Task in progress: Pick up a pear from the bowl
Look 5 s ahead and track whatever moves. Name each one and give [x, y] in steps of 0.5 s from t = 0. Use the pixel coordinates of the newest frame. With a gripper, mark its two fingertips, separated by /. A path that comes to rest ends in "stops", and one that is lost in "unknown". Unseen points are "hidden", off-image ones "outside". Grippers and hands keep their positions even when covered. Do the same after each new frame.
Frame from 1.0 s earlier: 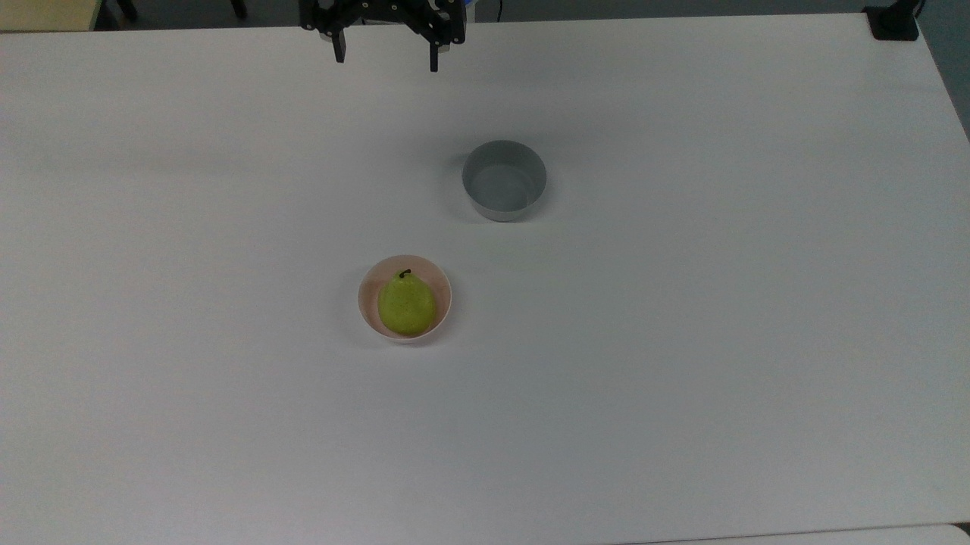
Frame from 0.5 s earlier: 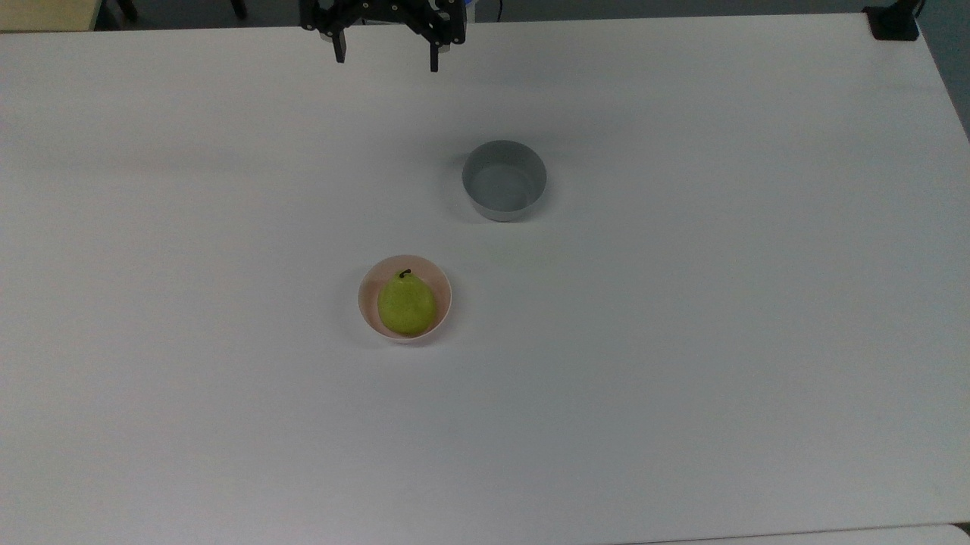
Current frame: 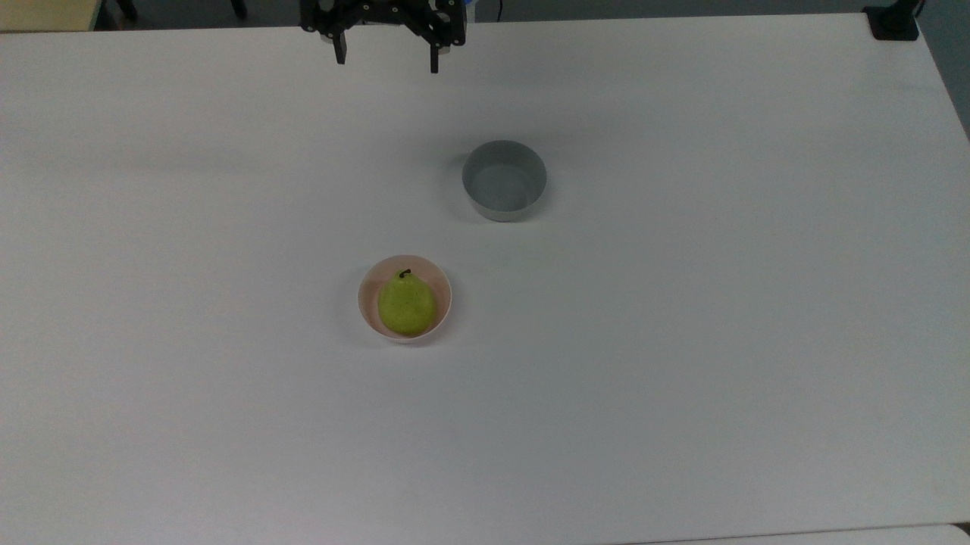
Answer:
green pear: [406, 304] [406, 304] [406, 304] [406, 304] [406, 304] [404, 304] [399, 305] [402, 306] [397, 278] [354, 258] [271, 247]
gripper: [345, 59]/[429, 66] [332, 110]/[415, 116] [338, 199]/[416, 202] [353, 262]/[426, 263] [367, 291]/[435, 290] [367, 295]/[426, 295] [374, 300]/[432, 299] [377, 301]/[428, 300] [372, 280]/[424, 279] [329, 248]/[385, 250] [239, 241]/[297, 239]

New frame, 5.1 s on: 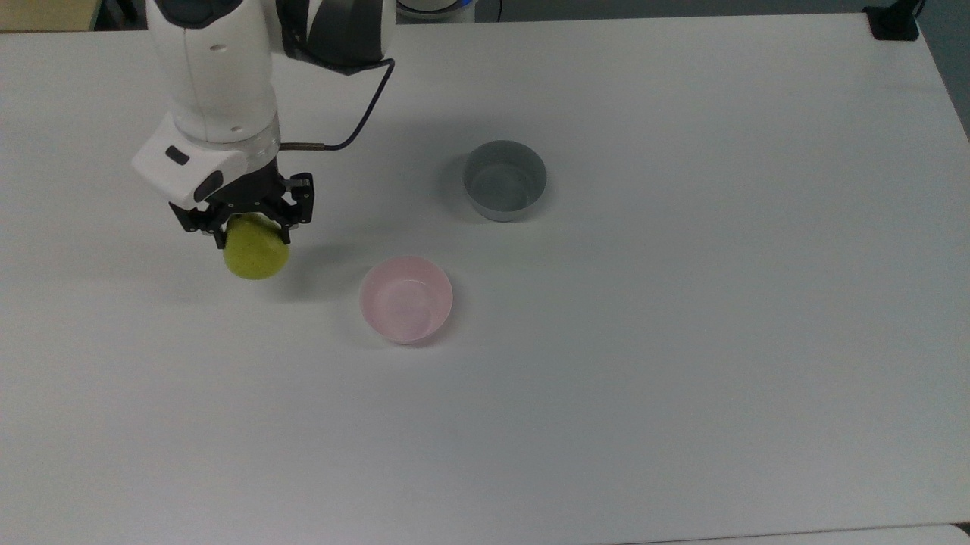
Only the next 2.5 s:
green pear: [255, 245] [217, 291] [220, 295] stops
gripper: [228, 243]/[285, 239] [189, 287]/[243, 284] [191, 292]/[244, 289] [184, 296]/[248, 294] [164, 292]/[240, 294] [260, 218]/[341, 224]

